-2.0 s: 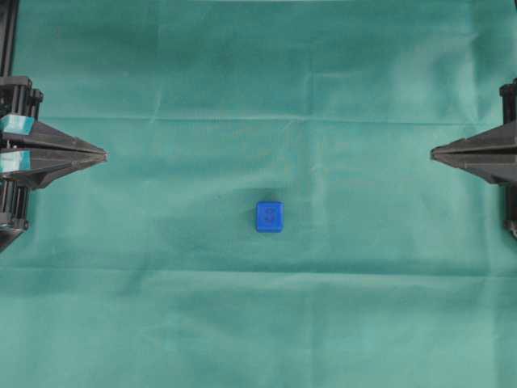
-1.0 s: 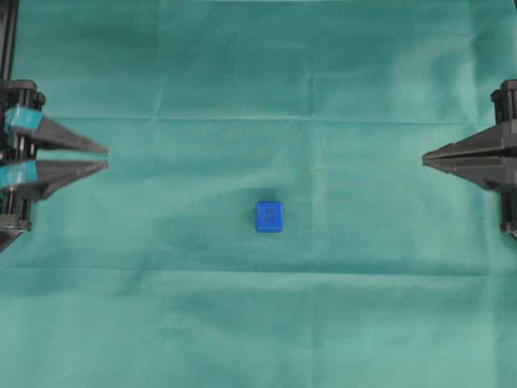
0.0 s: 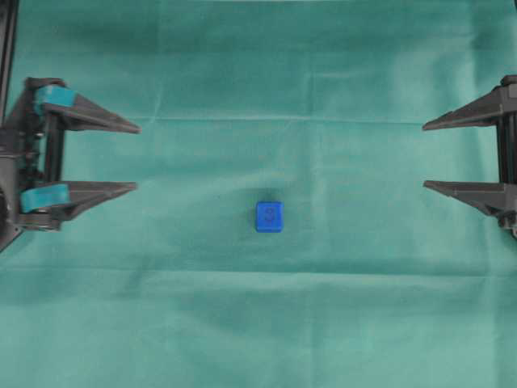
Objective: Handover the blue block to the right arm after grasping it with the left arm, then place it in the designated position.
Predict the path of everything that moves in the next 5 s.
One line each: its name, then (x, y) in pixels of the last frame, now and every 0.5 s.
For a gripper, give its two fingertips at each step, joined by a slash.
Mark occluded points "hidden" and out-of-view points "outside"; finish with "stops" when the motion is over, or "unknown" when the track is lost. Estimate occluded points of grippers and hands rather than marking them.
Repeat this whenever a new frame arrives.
left gripper: (141, 130)/(137, 186) (222, 131)/(221, 187) (268, 133)/(268, 190) (269, 141)/(269, 197) (265, 152)/(263, 207) (263, 156)/(262, 211) (262, 157)/(261, 212) (262, 157)/(261, 212) (260, 158)/(259, 213) (262, 168)/(261, 220) (271, 184)/(270, 232)
right gripper: (422, 128)/(423, 183) (422, 128)/(423, 183) (421, 128)/(422, 184) (419, 129)/(421, 185) (418, 129)/(420, 185) (418, 130)/(419, 186) (418, 130)/(419, 186) (418, 130)/(419, 186) (418, 130)/(419, 186) (416, 131)/(417, 187) (411, 134)/(412, 188)

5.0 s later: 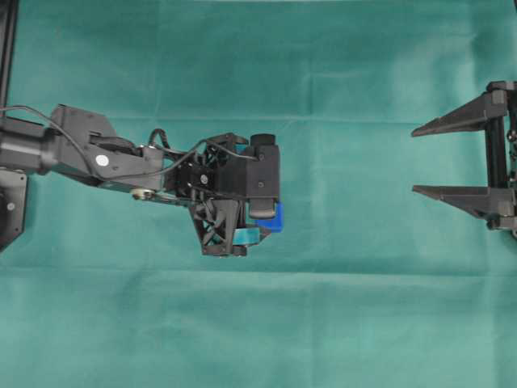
blue block: (269, 217) (269, 217) (269, 216) (270, 214) (270, 213) (263, 205) (262, 180) (259, 170) stops
left gripper: (271, 184)/(271, 232) (277, 190)/(276, 234) (277, 194)/(276, 235) (277, 201)/(276, 228) (277, 201)/(276, 228) (274, 190)/(273, 220) (273, 161)/(275, 201) (270, 150)/(273, 194) stops

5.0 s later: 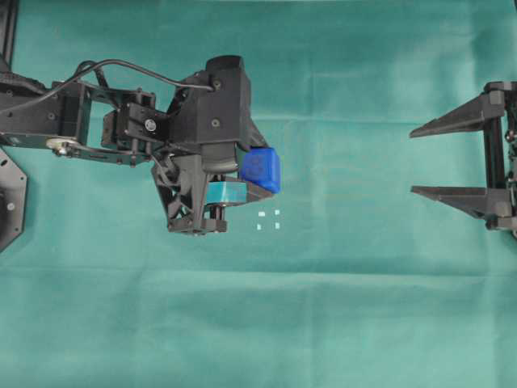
blue block: (260, 170) (260, 170) (260, 170) (235, 159) (230, 158) (225, 157) stops
left gripper: (270, 149)/(273, 194) (270, 149)/(273, 194) (270, 149)/(273, 194) (250, 138)/(251, 185) (246, 138)/(246, 184) (243, 137)/(242, 184) stops
right gripper: (410, 135)/(410, 189) (410, 135)/(410, 189) (410, 135)/(410, 189) (410, 133)/(411, 188) (411, 128)/(412, 186) (413, 124)/(413, 184) (417, 121)/(412, 173) (413, 130)/(406, 165) (410, 133)/(403, 163) stops

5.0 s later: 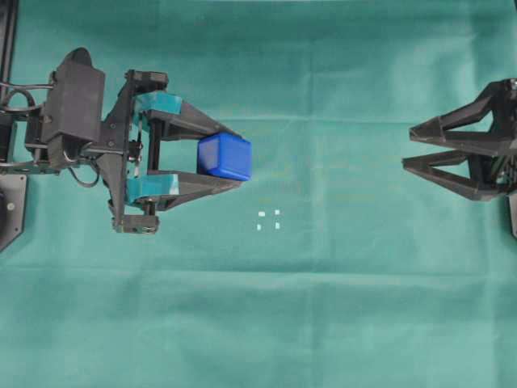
blue block: (225, 157) (225, 157) (225, 157) (224, 157) (224, 157) (225, 155) (225, 154) (226, 154) (266, 152) (321, 146) (333, 151)
left gripper: (242, 137)/(242, 183) (242, 137)/(242, 183) (242, 137)/(241, 184) (241, 137)/(240, 184) (240, 137)/(239, 184) (241, 136)/(240, 182) (241, 134)/(240, 183) (239, 130)/(239, 189) (229, 125)/(227, 187) (217, 123)/(214, 185) (215, 123)/(212, 184)
right gripper: (410, 133)/(402, 163) (396, 140)/(391, 170) (320, 142)/(325, 171) (237, 147)/(253, 173) (196, 150)/(216, 175) (195, 152)/(214, 173) (195, 153)/(213, 172) (195, 151)/(214, 171) (238, 148)/(253, 169) (293, 140)/(304, 163) (306, 133)/(314, 169)

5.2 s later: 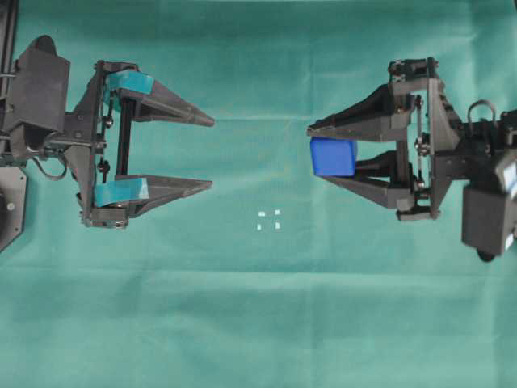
blue block: (334, 154) (334, 154) (336, 162) (336, 162) (336, 162) (336, 162) (336, 162) (338, 159) (345, 163) (352, 175) (324, 195)
right gripper: (307, 130)/(313, 173) (310, 130)/(313, 179) (313, 139)/(315, 187) (313, 139)/(315, 188) (313, 139)/(315, 188) (313, 139)/(315, 188) (313, 139)/(315, 188) (315, 136)/(316, 183) (323, 141)/(322, 186) (330, 153)/(328, 196) (305, 175)/(304, 214)

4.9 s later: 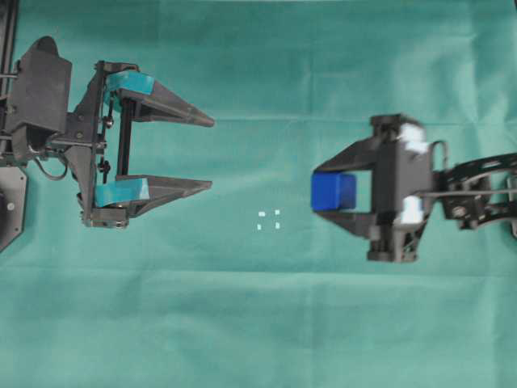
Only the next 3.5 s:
blue block: (334, 192) (286, 208) (263, 216) (256, 219) (254, 220) (264, 216) (276, 214) (280, 215)
right gripper: (313, 171)/(313, 211) (270, 192)/(271, 226) (250, 201)/(250, 232) (245, 205)/(245, 235) (243, 204)/(243, 236) (244, 201)/(243, 238) (246, 188)/(245, 230) (256, 161)/(254, 208)

